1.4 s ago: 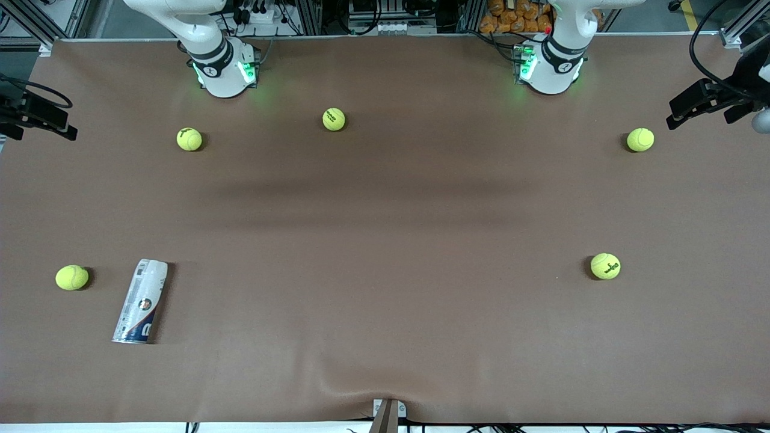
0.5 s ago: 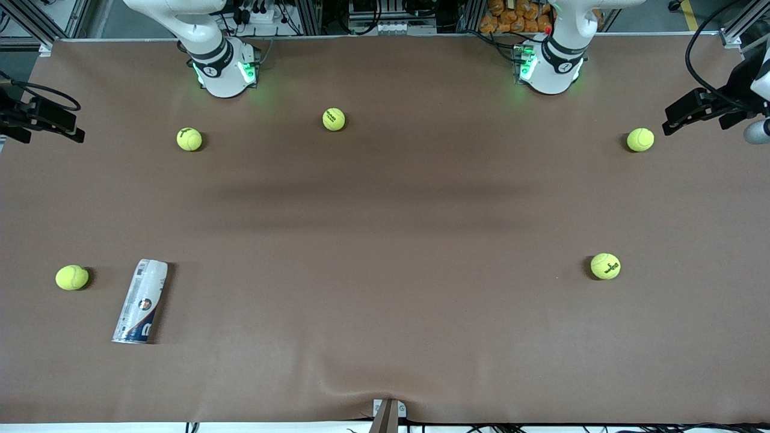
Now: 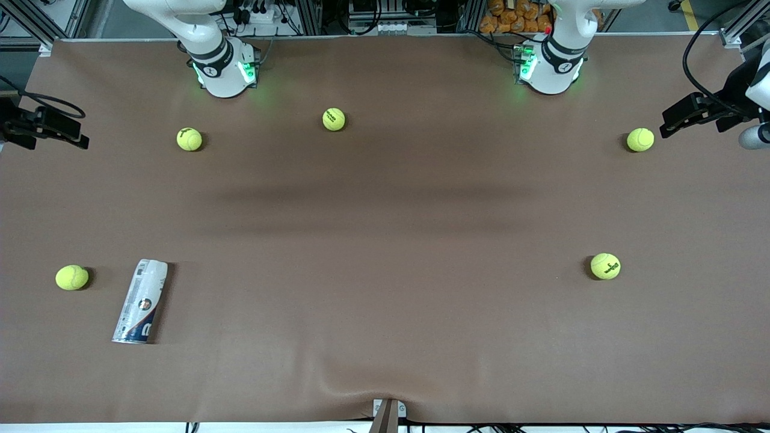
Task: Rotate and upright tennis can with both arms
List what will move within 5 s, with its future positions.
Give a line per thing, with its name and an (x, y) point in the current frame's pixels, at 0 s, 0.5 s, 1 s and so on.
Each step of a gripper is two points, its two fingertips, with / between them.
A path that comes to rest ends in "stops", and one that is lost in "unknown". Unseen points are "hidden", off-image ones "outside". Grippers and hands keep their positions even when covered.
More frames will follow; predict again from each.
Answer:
white and blue tennis can: (141, 301) (141, 301) (141, 301) (141, 301) (141, 301) (141, 301) (141, 301) (142, 301) (150, 300) (154, 299) (159, 298)
robot's left gripper: (664, 134)/(716, 128) (662, 136)/(713, 130) (661, 136)/(713, 130) (659, 137)/(711, 132) (655, 142)/(705, 136) stops
robot's right gripper: (37, 143)/(86, 143) (42, 152)/(90, 152) (53, 166)/(99, 166) (67, 189)/(111, 189) (100, 230)/(138, 232) (129, 269)/(163, 270) (133, 284)/(167, 282) (127, 287)/(161, 284) (126, 296)/(159, 290) (129, 299)/(162, 289) (142, 294)/(171, 284)

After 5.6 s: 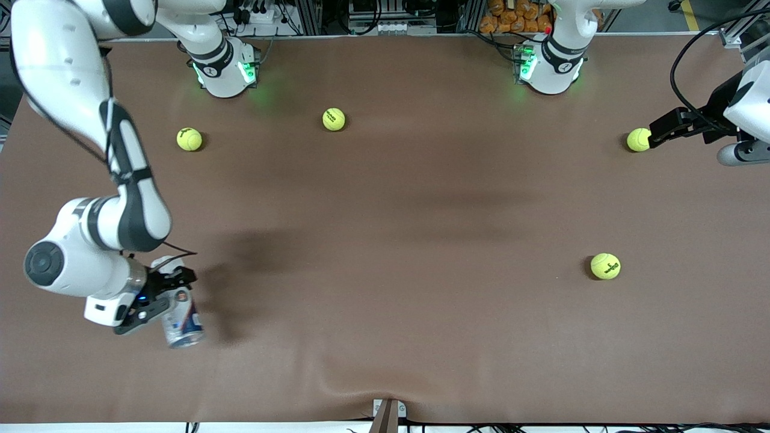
white and blue tennis can: (176, 302) (268, 291) (327, 260) (379, 231) (389, 234) (391, 240) (389, 233) (388, 229) stops
robot's left gripper: (652, 144)/(702, 139) (650, 145)/(701, 140) (651, 145)/(701, 140) (652, 145)/(702, 140) (649, 147)/(700, 142) (607, 162)/(649, 161) (521, 215)/(545, 209) (455, 229)/(472, 217) (441, 228)/(453, 215) (430, 227)/(438, 218) (417, 226)/(422, 219)
robot's right gripper: (169, 297)/(189, 286) (248, 295)/(263, 274) (318, 274)/(321, 250) (375, 247)/(370, 224) (385, 250)/(378, 222) (386, 237)/(379, 206) (295, 254)/(304, 216) (126, 275)/(163, 241) (16, 197)/(67, 178) (27, 147)/(75, 144) (19, 125)/(69, 125)

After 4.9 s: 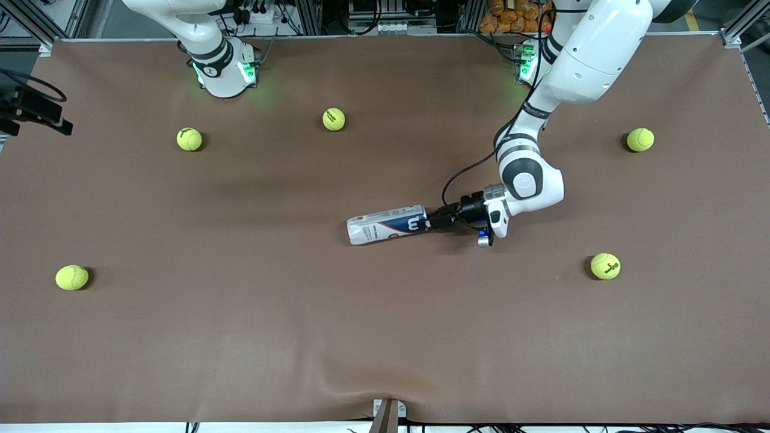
white and blue tennis can: (387, 225) (386, 226) (400, 226) (413, 226) (429, 224) (438, 219) (411, 209) (394, 197) stops
robot's left gripper: (418, 226)/(423, 219) (411, 228)/(411, 227) (413, 239)/(414, 239) (427, 236)/(428, 236) (444, 227)/(445, 226) (445, 218)/(448, 218) (408, 204)/(410, 204) (381, 192)/(383, 192) (371, 192)/(382, 191) (361, 187)/(397, 182) (440, 180)/(483, 165)
robot's right gripper: (20, 129)/(69, 129) (9, 119)/(60, 121) (7, 119)/(58, 120) (6, 116)/(57, 118) (11, 116)/(62, 118) (5, 116)/(56, 121) outside/(51, 120) (7, 114)/(57, 120) (2, 116)/(53, 120) outside/(46, 120) outside/(45, 120)

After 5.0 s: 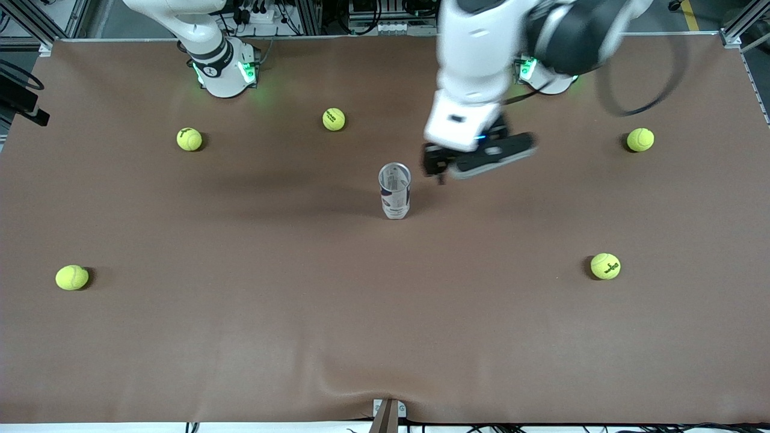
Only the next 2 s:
robot's left gripper: (442, 180)/(485, 165) (552, 166)/(601, 150) (603, 139)/(652, 128) (638, 130)/(688, 121) (645, 128)/(695, 118)

